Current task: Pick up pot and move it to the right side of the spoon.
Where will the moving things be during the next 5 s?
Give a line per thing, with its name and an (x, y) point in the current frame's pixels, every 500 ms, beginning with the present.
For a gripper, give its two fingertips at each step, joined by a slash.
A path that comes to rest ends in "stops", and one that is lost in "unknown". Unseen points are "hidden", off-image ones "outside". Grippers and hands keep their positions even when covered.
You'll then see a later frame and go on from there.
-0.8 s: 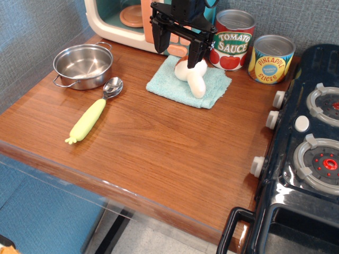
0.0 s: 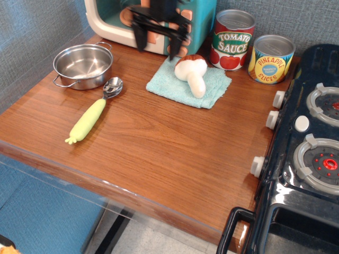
small silver pot: (83, 66) (83, 66) (84, 66) (84, 64) (72, 49) (86, 50) (122, 93) (140, 130) (153, 143) (155, 145) (156, 145)
black robot gripper: (141, 51)/(172, 60) (105, 52)/(135, 60) (101, 64)/(127, 71) (105, 71)/(120, 75) (96, 58)/(104, 61) (113, 59)/(123, 63) (150, 106)/(160, 110) (166, 148)/(175, 153) (176, 166)/(186, 171) (170, 158)/(196, 172) (169, 146)/(204, 163)

